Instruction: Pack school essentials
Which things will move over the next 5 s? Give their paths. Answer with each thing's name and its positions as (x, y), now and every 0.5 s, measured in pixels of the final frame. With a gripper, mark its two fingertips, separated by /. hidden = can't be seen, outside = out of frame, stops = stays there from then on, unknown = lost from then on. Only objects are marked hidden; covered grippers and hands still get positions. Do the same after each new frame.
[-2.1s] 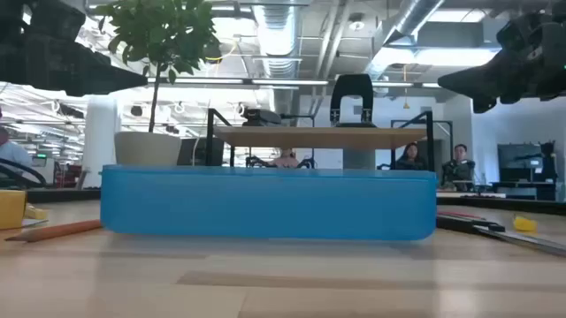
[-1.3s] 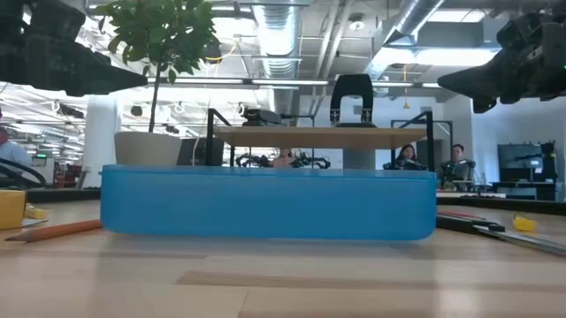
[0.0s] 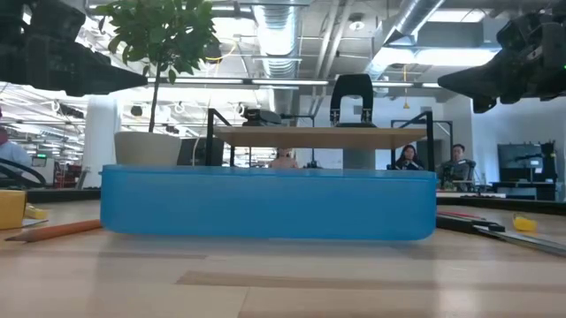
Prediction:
robot's left gripper: (144, 83)/(144, 83) (144, 83)/(144, 83) (144, 83)/(144, 83) (144, 83)/(144, 83) (144, 83)/(144, 83) (144, 83)/(144, 83) (144, 83)/(144, 83) (140, 79)/(140, 79) (133, 91)/(133, 91) (100, 143)/(90, 139) (50, 205)/(11, 208)

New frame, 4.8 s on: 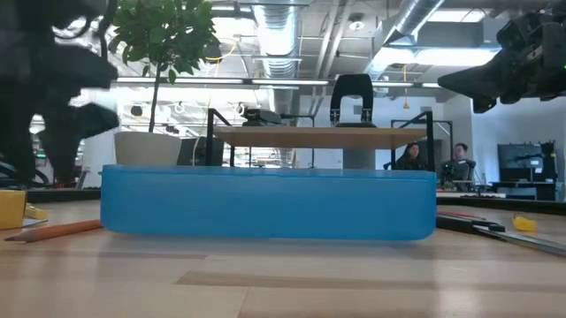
yellow pen: (27, 211) (27, 211) (49, 195) (159, 97) (228, 145) (256, 176) (259, 201) (261, 216) stops
robot's left gripper: (62, 182)/(30, 181) (37, 221)/outside (40, 211)/(37, 211) (177, 92)/(177, 92) (236, 140)/(236, 140) (263, 175)/(257, 174) (208, 81)/(194, 74) (141, 117)/(137, 105) (124, 195)/(127, 192) (137, 213)/(143, 214) (134, 213)/(138, 214)

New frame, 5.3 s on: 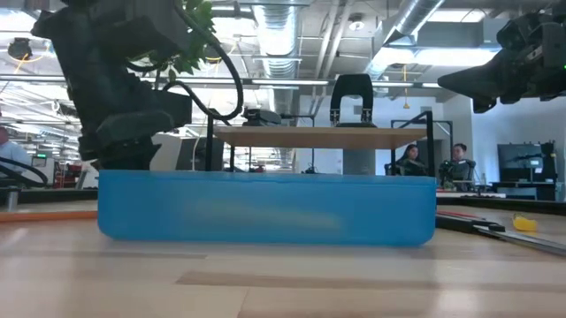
translucent blue pencil box: (266, 208) (266, 208) (266, 208) (266, 208) (266, 208) (259, 208) (251, 208) stops
yellow pen: (261, 216) (261, 216) (261, 216) (261, 216) (261, 216) (256, 216) (252, 216) stops
orange pencil: (69, 216) (105, 176) (151, 159) (205, 157) (258, 155) (247, 172) (236, 189) (230, 199) stops
robot's left gripper: (145, 211)/(145, 212) (159, 183)/(159, 183) (220, 73)/(220, 72) (309, 115)/(309, 115) (311, 141)/(311, 141) (308, 171)/(308, 170) (331, 87)/(330, 79) (289, 49)/(283, 39) outside outside outside

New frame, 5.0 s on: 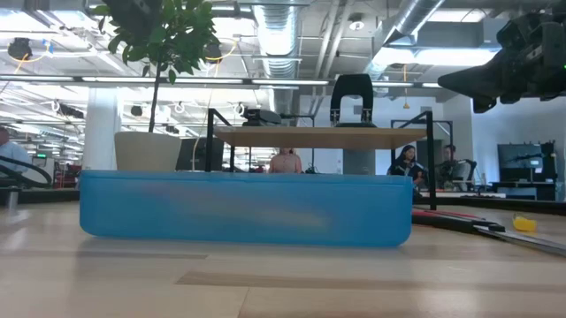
yellow capped pen: (524, 223) (524, 223) (524, 223) (524, 223) (524, 223) (524, 223) (524, 223) (528, 223) (537, 222) (524, 210) (435, 159)
robot's right gripper: (439, 82)/(439, 83) (448, 25)/(447, 26) (433, 14)/(428, 26) (408, 46)/(407, 58) (451, 125)/(457, 132) (494, 172)/(505, 176) (512, 189)/(534, 197) (505, 210)/(537, 216) (520, 234)/(544, 234) (525, 221)/(526, 222) (440, 156)/(442, 157)

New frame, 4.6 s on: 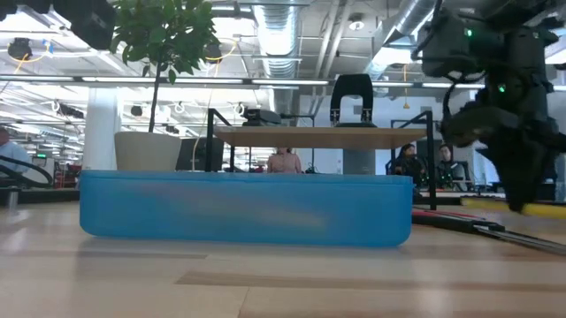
yellow capped pen: (521, 208) (414, 147) (316, 108) (277, 176) (260, 210) stops
robot's right gripper: (516, 211)/(517, 211) (406, 133)/(407, 135) (294, 99)/(296, 104) (274, 168)/(276, 170) (304, 150)/(309, 158) (455, 127)/(446, 133) outside outside outside outside (479, 132)/(479, 132)

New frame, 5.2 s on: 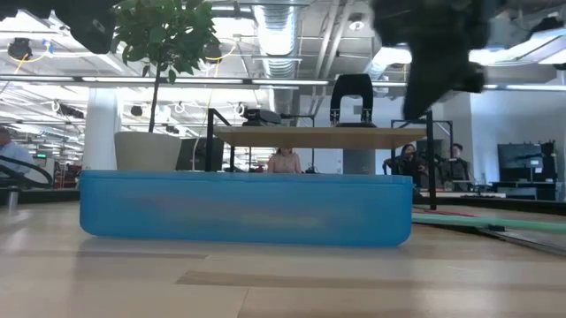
mint green pencil: (495, 223) (495, 223) (500, 219) (504, 219) (502, 210) (496, 184) (499, 162) (502, 140) (435, 113) (352, 85) (268, 57)
robot's left gripper: outside outside outside outside outside outside outside outside (133, 9)/outside (132, 10)/outside (133, 16)/(120, 6)
robot's right gripper: (406, 117)/(406, 117) (479, 152)/(474, 156) outside/(554, 226) (549, 243)/(536, 237) (535, 222)/(531, 220) (521, 199)/(519, 198) (523, 197)/(521, 196) (526, 163)/(525, 162) (367, 87)/(367, 88) (265, 53)/(265, 55) (243, 47)/(244, 49)

